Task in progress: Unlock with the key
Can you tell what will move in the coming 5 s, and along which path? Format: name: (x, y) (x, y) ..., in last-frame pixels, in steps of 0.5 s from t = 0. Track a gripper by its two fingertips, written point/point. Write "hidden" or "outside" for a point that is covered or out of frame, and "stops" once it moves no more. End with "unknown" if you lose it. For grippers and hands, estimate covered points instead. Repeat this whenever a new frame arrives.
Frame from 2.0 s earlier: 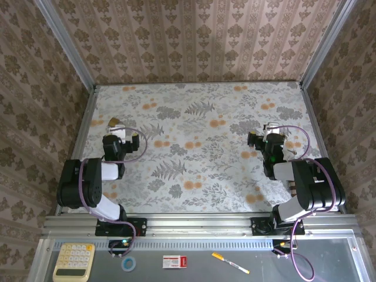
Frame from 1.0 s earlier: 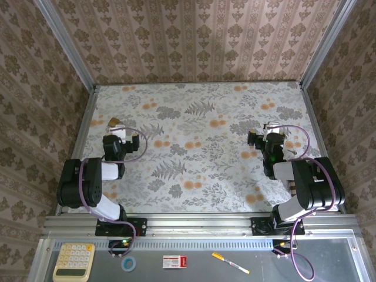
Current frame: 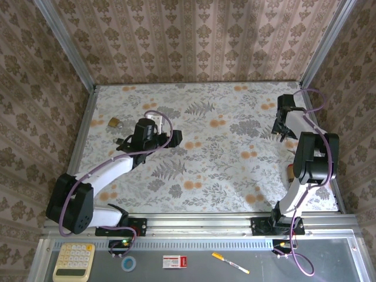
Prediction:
silver key with ring: (277, 137) (277, 137) (277, 137) (277, 137) hidden hidden hidden (207, 145) stops
robot's left gripper: (161, 133)/(179, 134) (162, 134)/(180, 135) (163, 135)/(181, 136) (164, 136)/(181, 137) (170, 137)/(186, 136) (189, 137)/(200, 132) (204, 147)/(205, 133) (211, 149)/(210, 134) (212, 143)/(210, 135) (211, 142)/(210, 136) (209, 141)/(209, 139)
robot's right gripper: (280, 132)/(295, 135) (284, 136)/(293, 138) (281, 137)/(289, 138) (284, 137)/(284, 137) (269, 135)/(269, 135) (248, 131)/(249, 131) (213, 136)/(214, 136) (208, 138)/(208, 138) (204, 144)/(205, 144) (206, 145)/(206, 145) (207, 146)/(207, 146)

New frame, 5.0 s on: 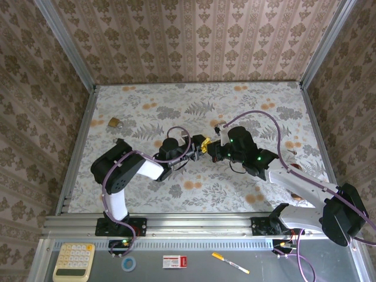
silver key with ring: (207, 147) (207, 147) (195, 139) (184, 131) (182, 130) (181, 130) (179, 129) (179, 129) (179, 132) (183, 140) (188, 147)
robot's left gripper: (209, 141)/(209, 139) (209, 140)/(209, 140) (195, 126)/(195, 126) (183, 117)/(183, 117) (180, 116)/(180, 116) (177, 114)/(177, 114) (177, 115)/(177, 115) (176, 116)/(176, 116) (169, 124)/(174, 122) (125, 124)/(141, 112) (114, 144)/(131, 137)
robot's right gripper: (207, 146)/(207, 146) (209, 148)/(209, 148) (216, 134)/(228, 135) (194, 127)/(195, 129) (185, 127)/(185, 127) (181, 131)/(181, 131) (180, 132)/(180, 132) (180, 133)/(180, 133) (181, 135)/(181, 135) (185, 140)/(185, 140) (190, 148)/(190, 148)

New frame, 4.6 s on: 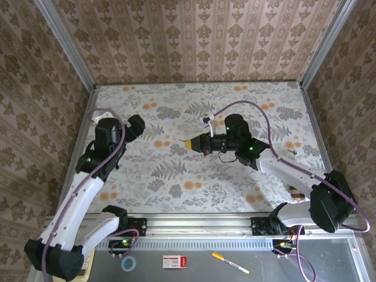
small black padlock: hidden hidden hidden (119, 142) (119, 142) (119, 142) (127, 144) (138, 148) (146, 151) stops
silver key with ring: (184, 142) (189, 148) (192, 153) (193, 156) (193, 156) (193, 156) (184, 156) (172, 155) (162, 153) (158, 149) (155, 150)
robot's left gripper: (120, 131)/(138, 119) (115, 143)/(131, 138) (117, 148)/(127, 139) (116, 147)/(123, 137) (116, 147)/(122, 140) (118, 146)/(121, 142) (135, 148)/(136, 144) (143, 142)/(143, 137) (146, 149)/(146, 145) stops
robot's right gripper: (186, 143)/(186, 143) (191, 149)/(191, 149) (194, 155)/(194, 155) (195, 157)/(196, 157) (196, 158)/(196, 158) (196, 158)/(196, 158) (191, 154)/(191, 154) (173, 157)/(173, 156) (164, 153)/(164, 153) (160, 149)/(160, 149) (157, 151)/(157, 151)

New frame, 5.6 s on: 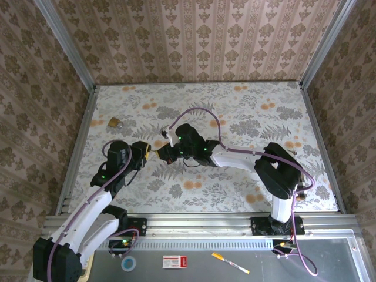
small black padlock: (148, 152) (148, 152) (149, 153) (150, 152) (151, 151) (152, 150) (153, 149) (156, 146) (159, 138) (163, 131) (173, 133)
silver key with ring: (154, 151) (154, 150) (155, 151) (155, 150) (156, 150) (157, 149) (157, 148) (158, 145) (161, 139) (164, 136) (174, 145)
robot's left gripper: (147, 149)/(147, 145) (147, 149)/(147, 145) (147, 151)/(148, 147) (148, 151)/(149, 147) (151, 151)/(151, 147) (151, 147)/(151, 143) (151, 147)/(151, 143) (155, 146)/(155, 142) (157, 133)/(158, 130) (162, 132)/(163, 129) (165, 129)/(169, 128)
robot's right gripper: (157, 153)/(157, 153) (158, 152)/(158, 151) (158, 152)/(158, 152) (158, 152)/(158, 152) (160, 153)/(160, 153) (159, 150)/(159, 149) (158, 150)/(158, 150) (158, 148)/(159, 148) (161, 136)/(161, 136) (162, 138)/(164, 138) (183, 147)/(194, 143)

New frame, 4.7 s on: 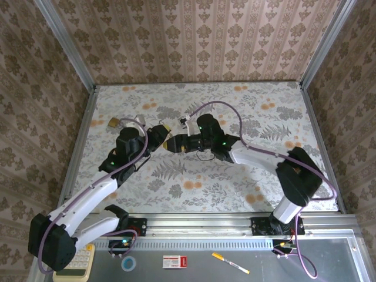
small black padlock: (166, 129) (178, 136) (189, 145) (195, 148) (198, 153) (197, 157) hidden (175, 163) stops
silver key with ring: (166, 139) (179, 149) hidden hidden hidden hidden (176, 171) (173, 171) stops
robot's left gripper: (165, 131)/(167, 128) (174, 138)/(178, 139) (188, 147)/(192, 150) (191, 149)/(195, 152) (192, 151)/(196, 154) (192, 155)/(196, 158) (180, 164)/(184, 165) (174, 164)/(178, 165) (167, 162)/(179, 163) (161, 128)/(181, 129) (169, 138)/(187, 140)
robot's right gripper: (164, 146)/(171, 145) (193, 139)/(205, 136) (195, 142)/(201, 141) (196, 143)/(198, 142) (198, 145)/(203, 145) (206, 142)/(215, 143) (217, 145)/(232, 146) (219, 148)/(234, 149) (228, 151)/(246, 151) (267, 142)/(285, 151) (291, 142)/(303, 151)

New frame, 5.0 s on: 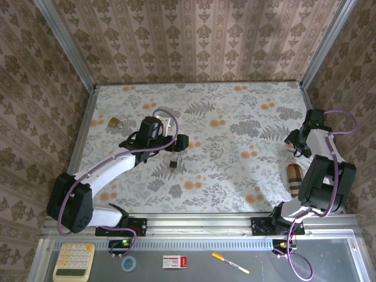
silver key with ring: (292, 152) (292, 152) (292, 152) (282, 151) (256, 146) (230, 142) (224, 143) (221, 143) (218, 143) (210, 142) (203, 135)
robot's left gripper: (169, 138)/(187, 140) (173, 137)/(189, 139) (173, 138)/(189, 140) (174, 139)/(189, 141) (190, 138)/(202, 137) (214, 142)/(222, 140) (216, 144)/(223, 142) (214, 143)/(219, 141) (217, 139)/(217, 139) (211, 136)/(211, 136) (199, 128)/(199, 128)
robot's right gripper: (291, 142)/(303, 151) (292, 147)/(298, 151) (292, 152)/(296, 154) (293, 152)/(293, 152) (257, 130)/(258, 130) (228, 138)/(228, 138) (226, 143)/(226, 143) (222, 146)/(223, 146) (220, 150)/(220, 150) (214, 140)/(225, 141) (207, 133)/(212, 134)

